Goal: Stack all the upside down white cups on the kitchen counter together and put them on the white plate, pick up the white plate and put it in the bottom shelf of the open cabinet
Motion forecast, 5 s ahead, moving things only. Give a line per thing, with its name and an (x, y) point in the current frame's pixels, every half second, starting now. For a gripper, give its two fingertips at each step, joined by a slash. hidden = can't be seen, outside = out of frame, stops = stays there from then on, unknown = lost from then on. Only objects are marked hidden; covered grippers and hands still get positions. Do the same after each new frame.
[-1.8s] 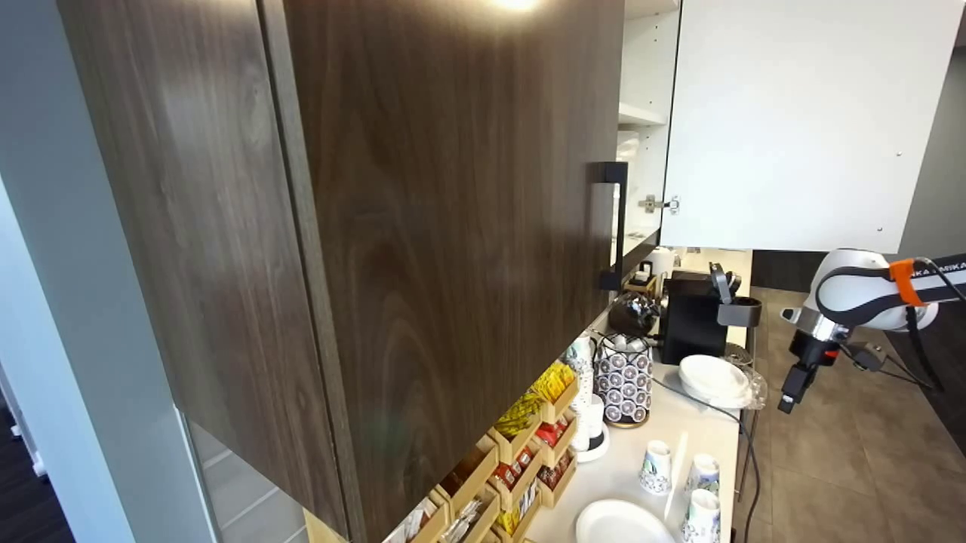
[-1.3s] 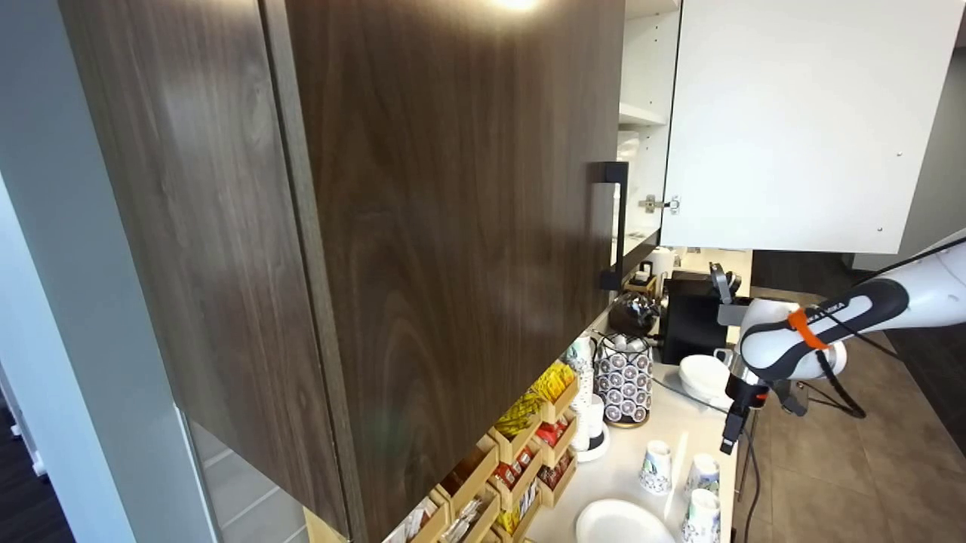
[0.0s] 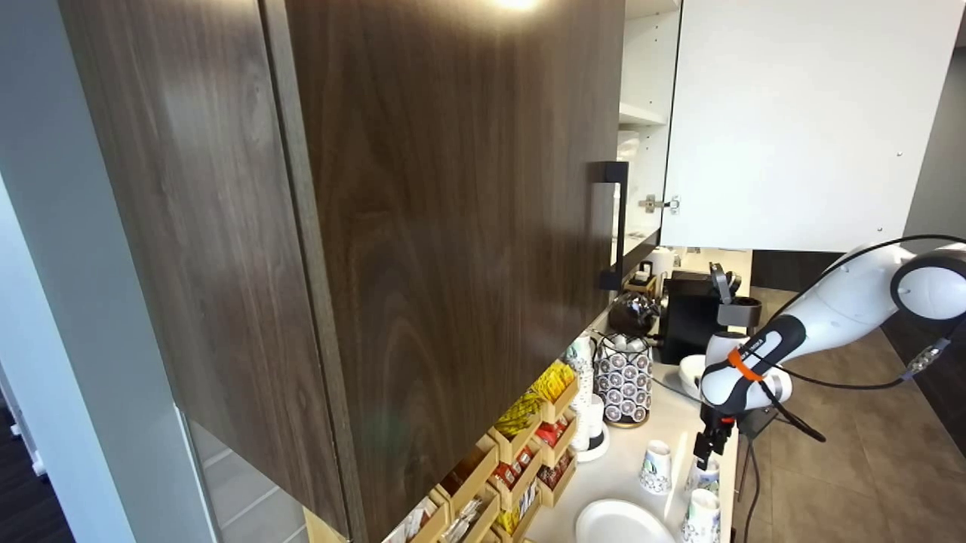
patterned white paper cup: (703, 477) (703, 477) (703, 477) (703, 476) (697, 469) (697, 433) (682, 431) (664, 437) (661, 449) (658, 461) (657, 463)
gripper: (717, 455)/(703, 470) (716, 465)/(705, 476) (716, 460)/(701, 474) (711, 464)/(699, 475) (704, 453)/(695, 464) (707, 412)/(700, 426) (681, 404)/(676, 417) (670, 416)/(666, 428) (664, 419)/(660, 431) (663, 441)/(659, 452) (661, 443)/(657, 455)

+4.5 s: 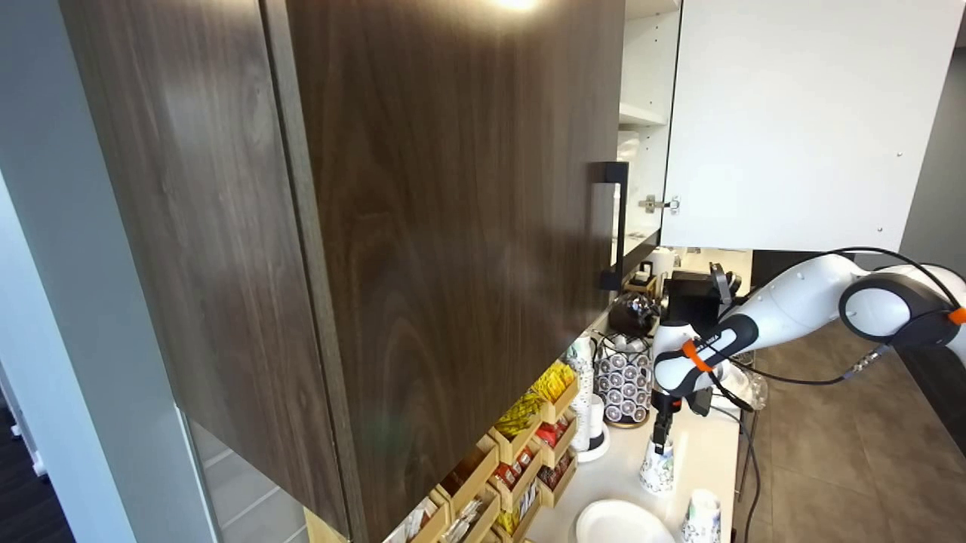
patterned white paper cup: (658, 462) (656, 463) (656, 463) (666, 450) (675, 438) (690, 452) (704, 471) (703, 475) (695, 475) (688, 475) (682, 472)
patterned white paper cup: (655, 468) (655, 468) (656, 466) (665, 454) (674, 442) (690, 456) (704, 475) (702, 480) (695, 480) (687, 480) (681, 477)
patterned white paper cup: (702, 519) (702, 519) (702, 519) (702, 519) (702, 519) (702, 519) (702, 519) (698, 511) (692, 499) (686, 488) (681, 482)
gripper: (663, 442)/(660, 454) (661, 443)/(657, 454) (662, 442)/(658, 453) (668, 431)/(664, 442) (677, 413)/(675, 424) (692, 428)/(694, 439) (706, 447)/(710, 460) (708, 456)/(712, 469) (701, 454)/(701, 469) (695, 450)/(693, 465) (685, 452)/(683, 467)

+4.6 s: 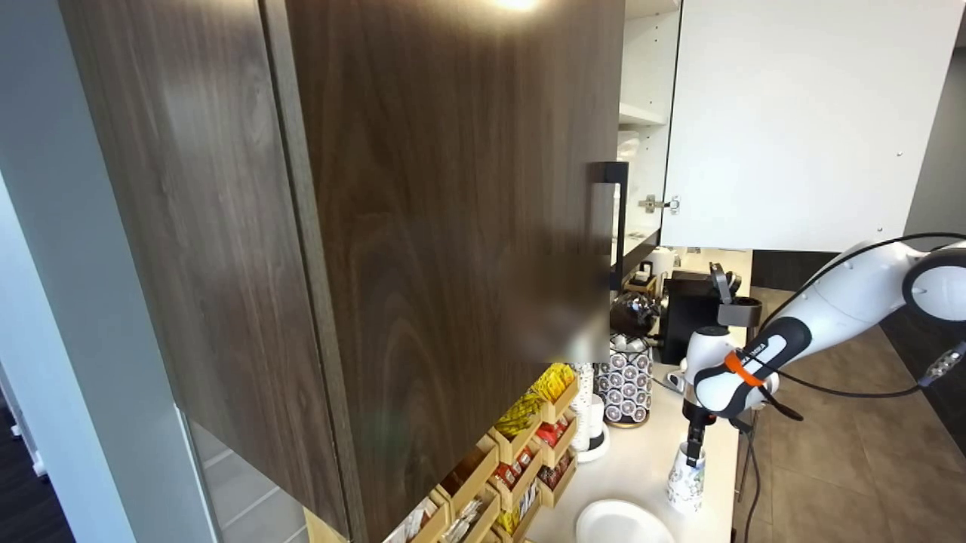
patterned white paper cup: (687, 475) (681, 471) (677, 469) (673, 469) (658, 463) (647, 481) (640, 505) (636, 516) stops
patterned white paper cup: (685, 480) (680, 476) (676, 474) (671, 474) (657, 468) (647, 485) (639, 510) (634, 520) stops
patterned white paper cup: (685, 486) (680, 481) (675, 478) (671, 478) (657, 473) (646, 490) (638, 514) (634, 525) stops
gripper: (693, 450)/(691, 466) (684, 451)/(681, 466) (682, 450)/(679, 463) (678, 449)/(676, 463) (664, 440)/(665, 453) (643, 453)/(648, 468) (641, 483)/(648, 498) (637, 488)/(642, 503) (629, 472)/(630, 489) (641, 464)/(639, 478) (665, 484)/(663, 493)

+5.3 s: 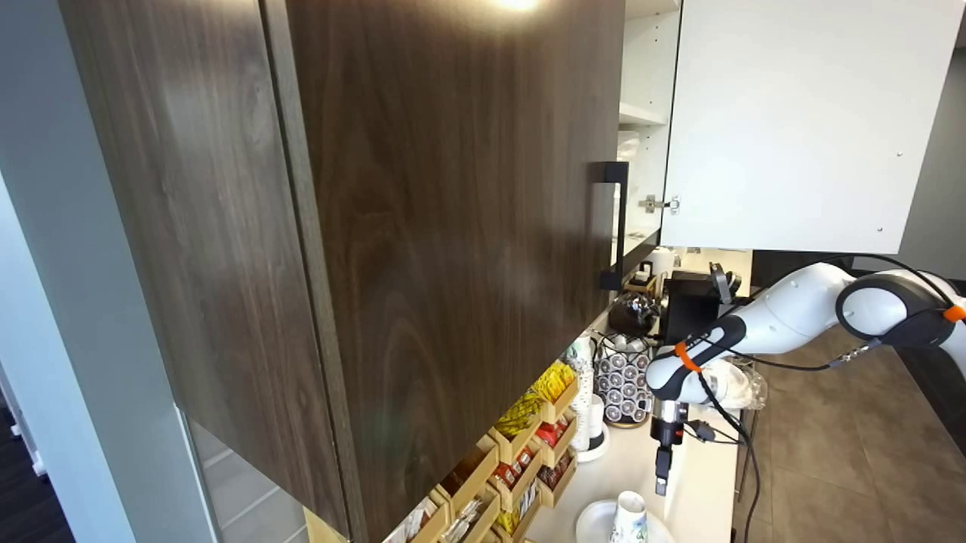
patterned white paper cup: (631, 520) (631, 520) (631, 520) (631, 520) (631, 520) (632, 522) (632, 523) (632, 523) (633, 518) (635, 497) (650, 480)
patterned white paper cup: (629, 525) (629, 525) (629, 525) (629, 525) (629, 525) (630, 526) (631, 528) (631, 527) (631, 521) (633, 502) (649, 485)
patterned white paper cup: (629, 529) (629, 529) (629, 529) (629, 529) (629, 529) (629, 530) (629, 531) (629, 530) (630, 525) (632, 506) (648, 489)
white plate: (625, 534) (625, 534) (625, 534) (625, 534) (625, 534) (625, 535) (625, 535) (625, 534) (624, 527) (626, 513) (645, 499)
gripper: (663, 486)/(662, 496) (663, 499)/(660, 507) (657, 511)/(651, 519) (655, 514)/(650, 518) (652, 515)/(645, 520) (649, 524)/(646, 527) (647, 528)/(647, 528) (647, 528)/(646, 528) (642, 518)/(641, 518) (646, 504)/(646, 503) (668, 486)/(667, 485)

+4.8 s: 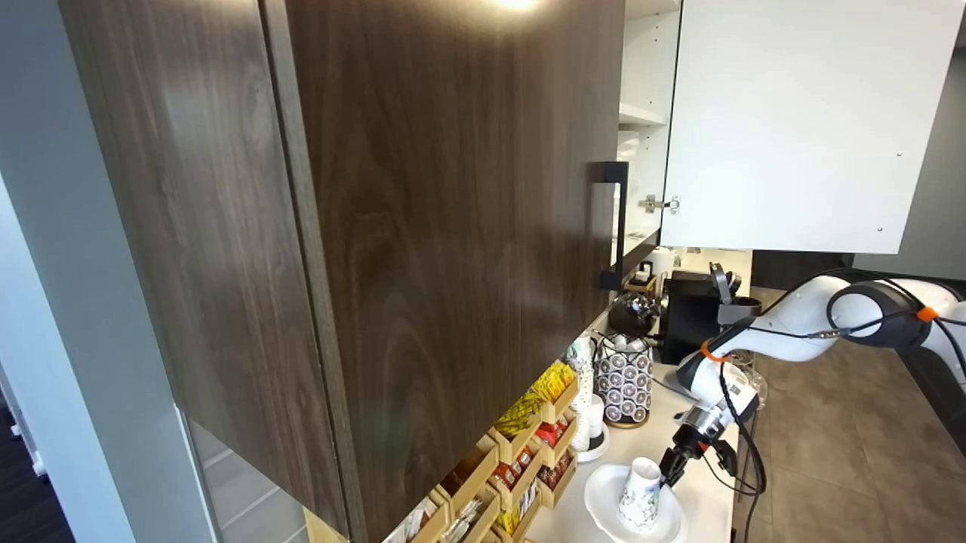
patterned white paper cup: (640, 489) (663, 468) (672, 458) (676, 452) (684, 436) (696, 409) (709, 379) (708, 368) (707, 357) (707, 340) (708, 322)
patterned white paper cup: (638, 493) (663, 473) (671, 463) (675, 457) (682, 440) (695, 413) (708, 383) (706, 373) (705, 362) (705, 345) (706, 326)
patterned white paper cup: (638, 498) (662, 477) (671, 467) (675, 461) (682, 445) (695, 418) (708, 389) (706, 378) (704, 367) (704, 349) (705, 331)
white plate: (634, 505) (660, 490) (667, 483) (670, 477) (678, 459) (690, 434) (703, 407) (702, 396) (701, 385) (700, 367) (700, 349)
gripper: (657, 494)/(656, 492) (684, 475)/(684, 474) (693, 469)/(692, 468) (695, 471)/(694, 469) (700, 451)/(700, 450) (713, 426)/(712, 425) (727, 403)/(726, 401) (727, 402)/(726, 401) (724, 384)/(724, 383) (727, 350)/(726, 348) (727, 347)/(726, 345)

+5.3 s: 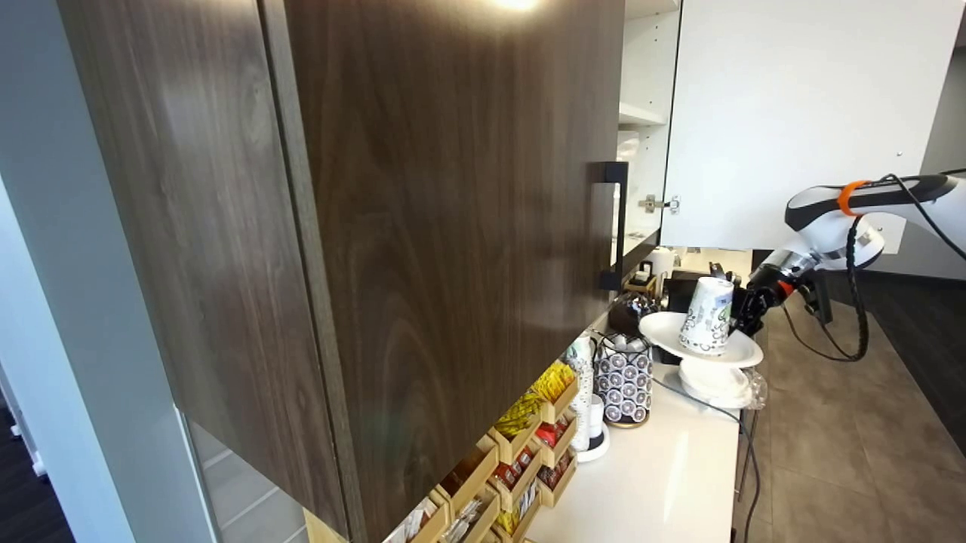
patterned white paper cup: (708, 312) (704, 282) (703, 267) (702, 254) (697, 235) (678, 220) (654, 213) (634, 212) (621, 214) (615, 215) (610, 216)
patterned white paper cup: (706, 317) (703, 287) (702, 271) (701, 259) (695, 240) (676, 225) (653, 217) (633, 217) (620, 219) (614, 220) (608, 220)
patterned white paper cup: (705, 321) (701, 291) (700, 276) (699, 264) (694, 244) (675, 229) (652, 222) (632, 222) (618, 223) (612, 224) (607, 225)
white plate: (700, 339) (698, 308) (697, 295) (696, 283) (688, 263) (670, 248) (649, 242) (631, 240) (619, 242) (614, 242) (610, 243)
gripper: (727, 339)/(726, 338) (726, 308)/(726, 306) (726, 295)/(726, 293) (725, 287)/(724, 285) (719, 265)/(718, 263) (701, 253)/(700, 251) (681, 248)/(680, 246) (662, 245)/(661, 243) (648, 248)/(647, 246) (643, 250)/(637, 243) (651, 244)/(634, 223)

